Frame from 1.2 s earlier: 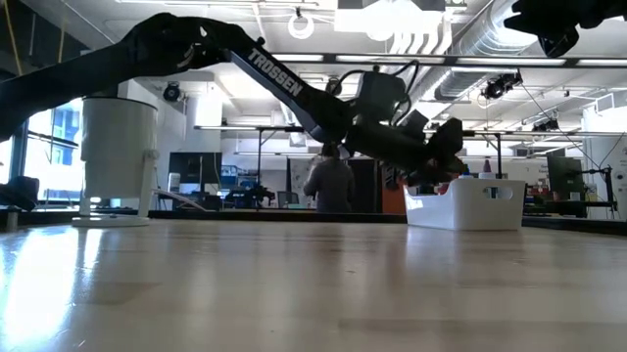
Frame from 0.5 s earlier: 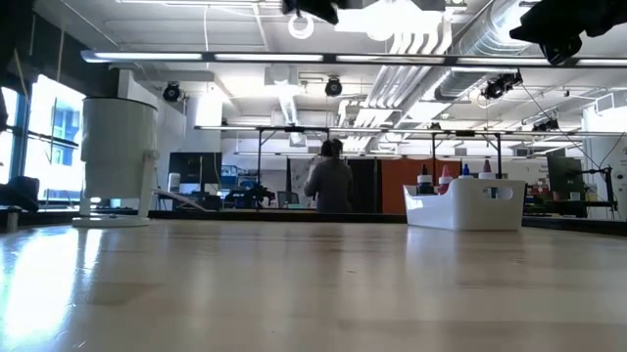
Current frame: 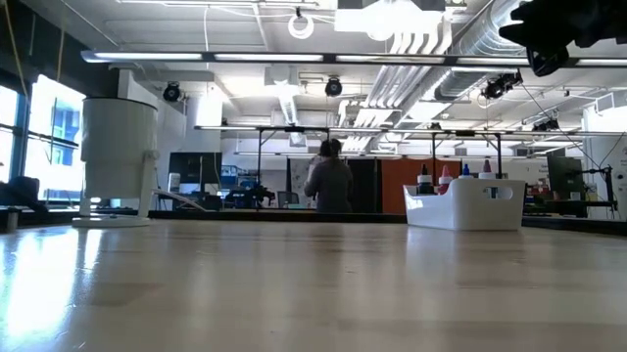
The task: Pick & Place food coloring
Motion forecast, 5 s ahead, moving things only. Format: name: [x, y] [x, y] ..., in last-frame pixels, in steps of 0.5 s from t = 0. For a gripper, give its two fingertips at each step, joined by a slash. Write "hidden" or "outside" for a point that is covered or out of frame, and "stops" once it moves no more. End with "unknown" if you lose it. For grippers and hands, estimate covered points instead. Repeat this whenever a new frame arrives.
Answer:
robot's left gripper: outside [141, 3]/outside [128, 39]/[105, 23] [118, 52]/[90, 41] stops
robot's right gripper: [510, 18]/[501, 30] [522, 28]/[506, 40] [489, 60]/[484, 67] stops

